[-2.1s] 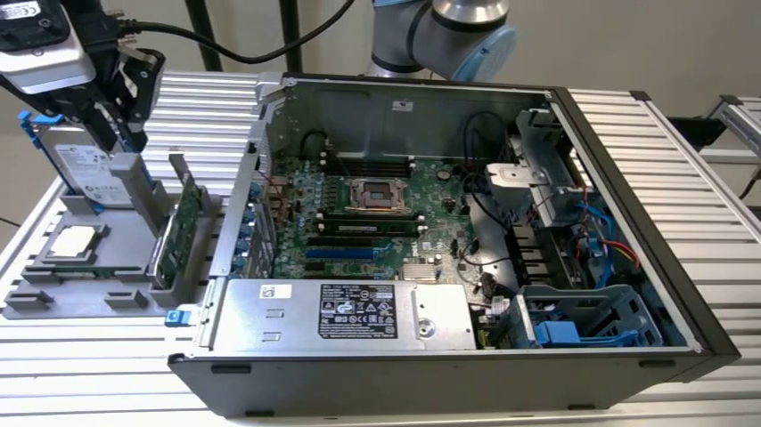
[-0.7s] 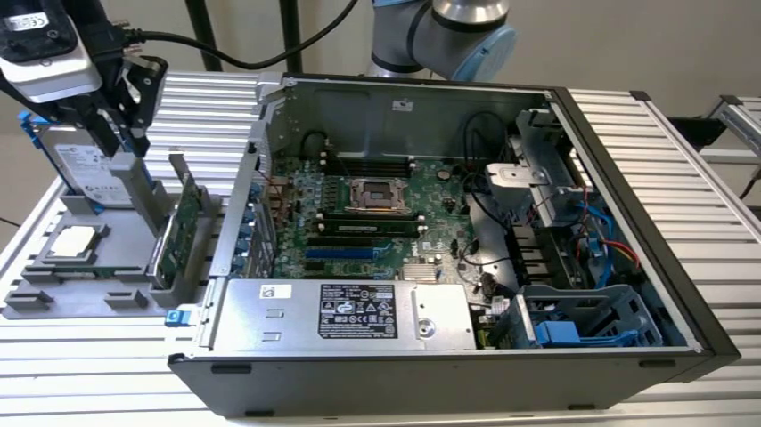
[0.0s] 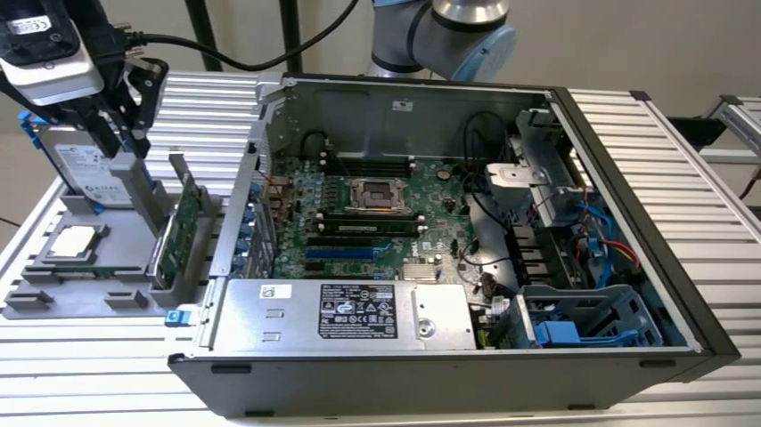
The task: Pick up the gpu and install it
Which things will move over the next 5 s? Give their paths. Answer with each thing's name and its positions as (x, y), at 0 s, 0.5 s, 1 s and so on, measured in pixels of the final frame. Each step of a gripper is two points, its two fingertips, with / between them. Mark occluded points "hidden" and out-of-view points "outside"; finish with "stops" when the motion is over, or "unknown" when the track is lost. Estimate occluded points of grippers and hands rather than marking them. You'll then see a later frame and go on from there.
gripper: (171, 145)/(80, 144) (172, 146)/(81, 145) (172, 148)/(82, 147) (173, 149)/(82, 148) (173, 150)/(83, 150) (174, 152)/(84, 152) (175, 154)/(86, 154) (176, 156)/(87, 156) (176, 157)/(88, 157) stops

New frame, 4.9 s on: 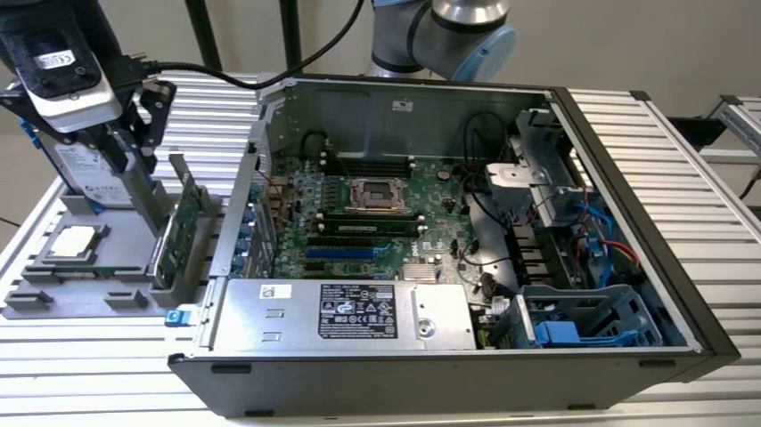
gripper: (178, 160)/(90, 161) (179, 162)/(91, 163) (179, 163)/(92, 164) (180, 165)/(93, 166) (180, 166)/(94, 168) (181, 168)/(95, 169) (182, 169)/(95, 171) (182, 170)/(96, 172) stops

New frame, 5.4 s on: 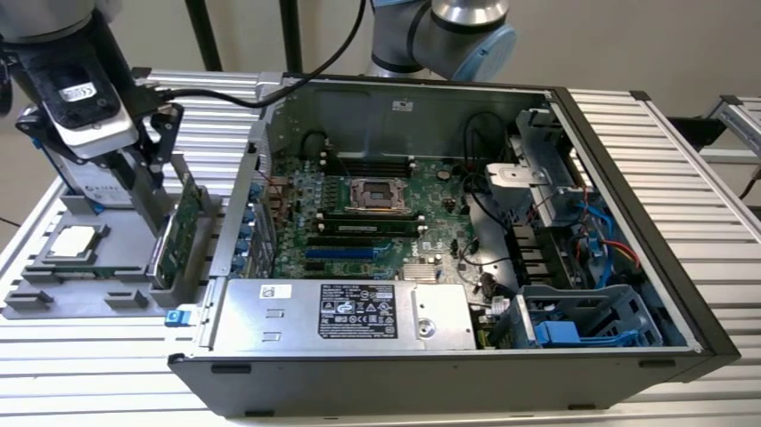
gripper: (185, 176)/(100, 178) (185, 177)/(101, 180) (186, 179)/(102, 182) (186, 180)/(102, 183) (187, 182)/(103, 185) (188, 183)/(104, 186) (188, 184)/(105, 188) (189, 186)/(106, 190) stops

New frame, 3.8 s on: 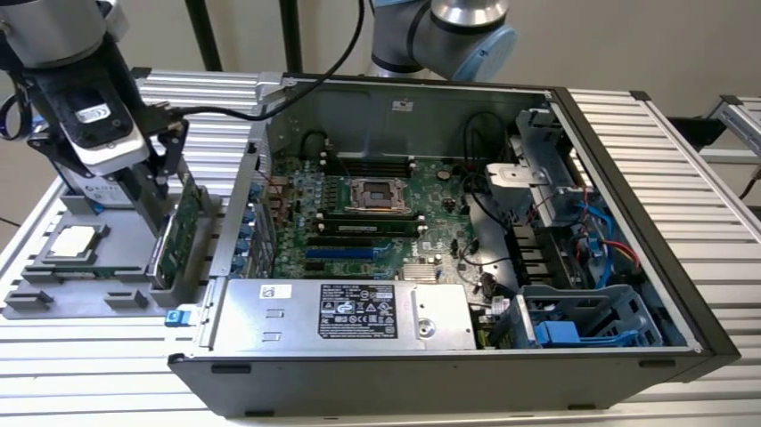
gripper: (189, 187)/(106, 191) (189, 188)/(107, 192) (190, 189)/(108, 194) (191, 191)/(109, 195) (191, 192)/(110, 197) (192, 193)/(110, 198) (192, 195)/(111, 200) (193, 196)/(112, 201) (193, 199)/(114, 202) stops

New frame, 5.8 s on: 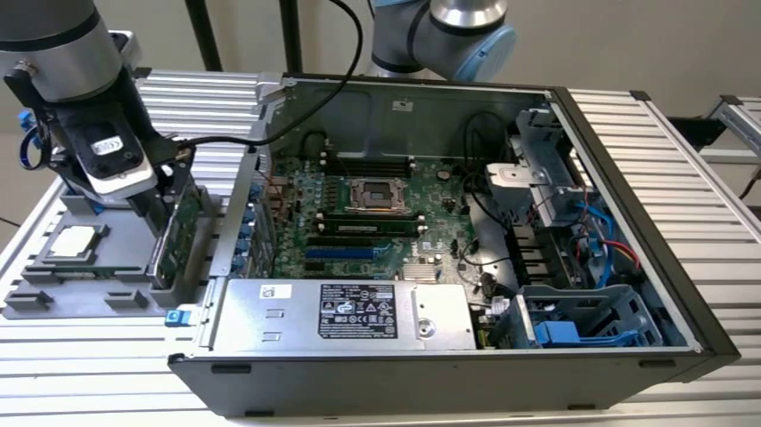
gripper: (194, 205)/(116, 206) (195, 205)/(117, 207) (196, 207)/(118, 208) (196, 209)/(119, 211) (197, 212)/(121, 213) (198, 214)/(123, 215) (199, 216)/(124, 217) (200, 219)/(125, 219) (201, 221)/(127, 222) stops

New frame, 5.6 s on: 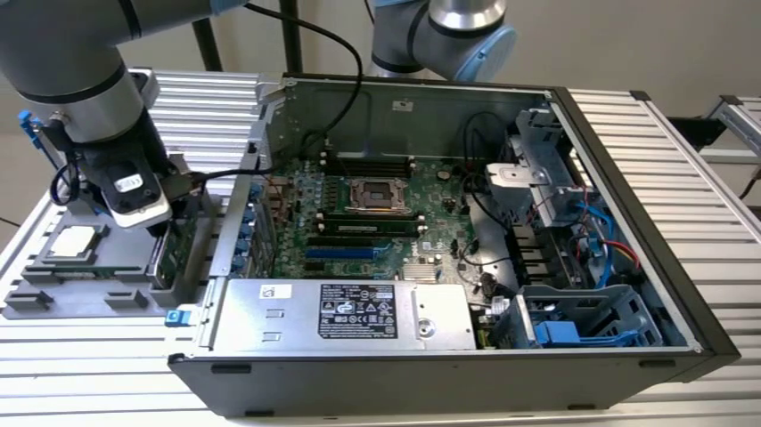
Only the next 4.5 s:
gripper: (205, 227)/(132, 227) (205, 228)/(132, 228) (205, 229)/(133, 229) (205, 230)/(134, 230) (205, 230)/(134, 230) (205, 230)/(134, 230) (173, 236)/(173, 236) stops

